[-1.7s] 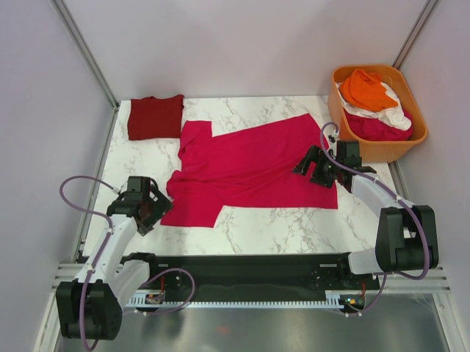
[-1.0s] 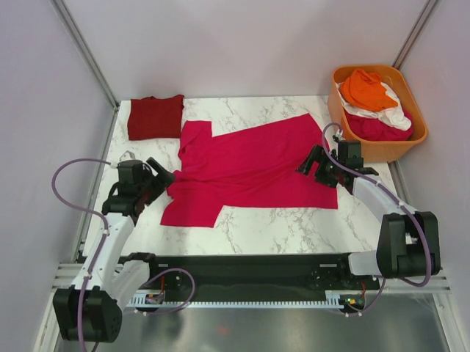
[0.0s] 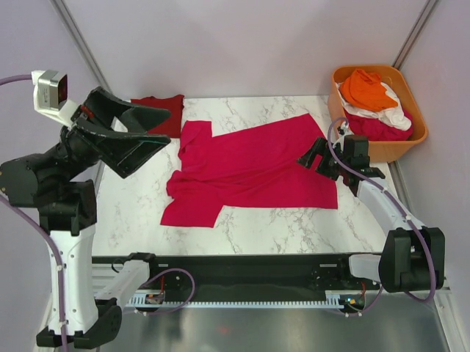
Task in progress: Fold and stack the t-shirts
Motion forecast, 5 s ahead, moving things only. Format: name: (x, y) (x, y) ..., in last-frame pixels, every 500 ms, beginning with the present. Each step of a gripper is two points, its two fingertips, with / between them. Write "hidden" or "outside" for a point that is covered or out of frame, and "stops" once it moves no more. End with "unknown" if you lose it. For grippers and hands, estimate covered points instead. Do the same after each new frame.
magenta t-shirt: (248, 172) (248, 172) (248, 172) (248, 172) (249, 171) (251, 170) (252, 170) (252, 170) (248, 161) (244, 126) (223, 102)
robot's left gripper: (169, 109)/(168, 132) (177, 130)/(183, 126) (162, 217)/(178, 202) (160, 232)/(176, 218) (170, 213)/(170, 213) (171, 192)/(171, 192) (172, 191)/(172, 191) (172, 191)/(172, 191) (162, 178)/(162, 178) (187, 67)/(187, 67) (139, 50)/(139, 50)
robot's right gripper: (298, 161)/(315, 169) (317, 171)/(337, 182) (318, 181)/(339, 191) (314, 185)/(335, 194) (313, 190)/(334, 200) (319, 202)/(333, 210) (331, 204)/(340, 212) (328, 204)/(328, 204) (340, 173)/(340, 173) (313, 64)/(313, 64) (358, 51)/(358, 51)

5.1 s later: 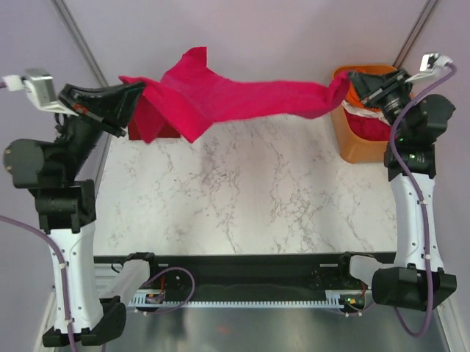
magenta t-shirt: (215, 98) (233, 165) (237, 165) (254, 163) (273, 245) (231, 226) (243, 199) (240, 190) stops
robot's left gripper: (144, 80)/(144, 80) (174, 196)/(174, 196) (151, 145)/(151, 145) (69, 192)/(69, 192) (41, 228)/(41, 228) (142, 116)/(142, 116) (189, 104)/(195, 101) (182, 90)/(200, 81) (182, 157)/(182, 157) (185, 196)/(185, 196) (185, 198)/(185, 198)
robot's right gripper: (350, 74)/(350, 74) (328, 167)/(328, 167) (342, 133)/(342, 133) (418, 116)/(418, 116) (439, 162)/(439, 162) (356, 134)/(356, 134) (309, 131)/(317, 136) (290, 100)/(311, 108) (229, 119)/(230, 120) (203, 136)/(203, 136) (211, 132)/(211, 132)

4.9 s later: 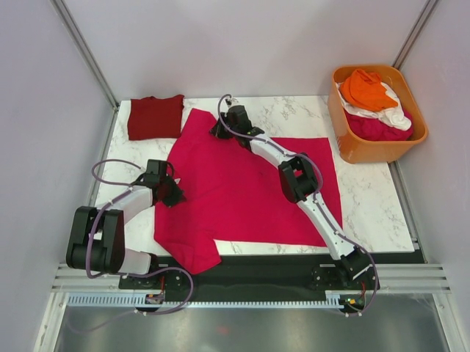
robot's left gripper: (185, 198)/(185, 198) (185, 197)/(185, 197) (185, 194)/(185, 194) (193, 177)/(193, 177) (196, 224)/(220, 213) (167, 205)/(189, 192) (167, 254)/(189, 242) (166, 262)/(189, 254) (169, 257)/(192, 248) (166, 263)/(189, 254) (167, 262)/(189, 253)
robot's right gripper: (211, 133)/(211, 133) (221, 125)/(222, 125) (249, 97)/(265, 102) (221, 146)/(242, 140) (257, 186)/(280, 180) (330, 180)/(350, 196) (320, 180)/(341, 195) (317, 180)/(339, 192) (318, 183)/(340, 195) (318, 184)/(340, 196) (318, 196)/(339, 211)

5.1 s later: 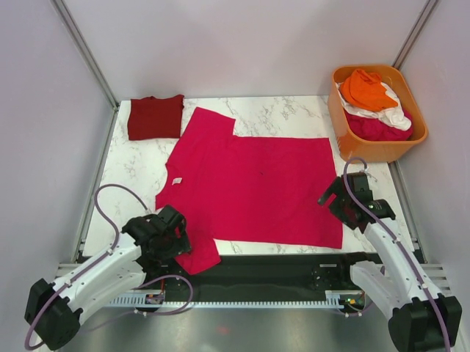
magenta t-shirt: (240, 188) (240, 188) (240, 188) (240, 188) (240, 188) (236, 180) (237, 181) (238, 181) (238, 181) (239, 181) (245, 176)
robot's left gripper: (168, 262)/(189, 252) (168, 260)/(190, 251) (169, 257)/(191, 247) (170, 254)/(192, 244) (179, 242)/(188, 237) (183, 187)/(196, 180) (173, 245)/(193, 237) (179, 258)/(197, 251) (190, 243)/(207, 234) (194, 247)/(194, 247) (188, 214)/(188, 214)
robot's right gripper: (319, 202)/(339, 218) (324, 222)/(341, 241) (326, 232)/(335, 241) (321, 239)/(325, 243) (323, 231)/(323, 231) (324, 180)/(324, 180) (324, 196)/(324, 196) (323, 195)/(323, 195) (323, 198)/(323, 198) stops

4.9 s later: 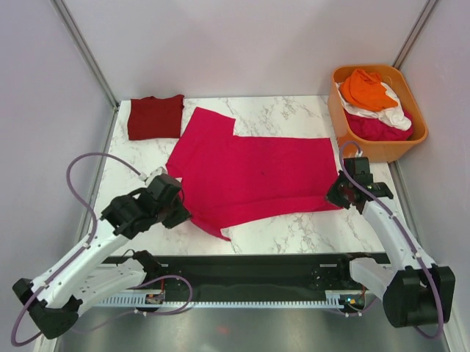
magenta t-shirt: (245, 175) (247, 183) (245, 170) (246, 169) (246, 166) stops
robot's left gripper: (191, 215)/(191, 215) (173, 201)/(173, 201) (171, 169)/(171, 169) (198, 156)/(198, 156) (192, 150)/(192, 150) (182, 146)/(182, 146) (169, 144)/(190, 135) (157, 204)/(176, 192) (167, 192)/(170, 189) (168, 188)/(168, 188) (168, 188)/(168, 188)
robot's right gripper: (325, 198)/(325, 198) (323, 225)/(323, 225) (322, 193)/(322, 193) (313, 182)/(313, 182) (318, 179)/(318, 179) (321, 179)/(321, 179) (304, 153)/(325, 161) (209, 164)/(225, 160) (196, 180)/(211, 174) (195, 185)/(209, 174) (198, 188)/(205, 182)

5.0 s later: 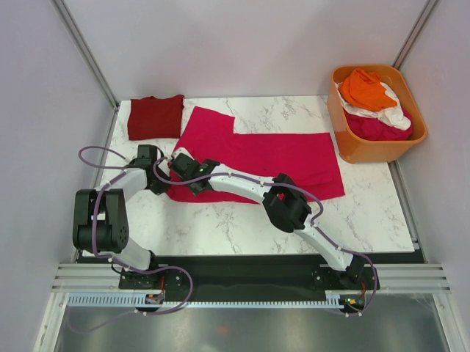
magenta t-shirt: (247, 163) (247, 163) (246, 164) (246, 164) (239, 168) (238, 169) (235, 165) (234, 164) (233, 164) (230, 164) (227, 165)
robot's left gripper: (168, 188)/(168, 188) (168, 188)/(168, 188) (168, 188)/(168, 188) (167, 194)/(167, 194) (155, 200)/(155, 200) (156, 201)/(156, 201) (156, 201)/(156, 201) (156, 201)/(156, 201) (157, 203)/(157, 203) (158, 204)/(158, 204) (143, 195)/(143, 195)
robot's right gripper: (197, 188)/(205, 181) (201, 182)/(201, 182) (205, 142)/(219, 134) (245, 148)/(269, 142) (292, 190)/(312, 191) (296, 195)/(298, 195) (296, 168)/(298, 168) (286, 150)/(288, 150) (333, 167)/(344, 174) (332, 159)/(342, 166) (310, 176)/(325, 182)

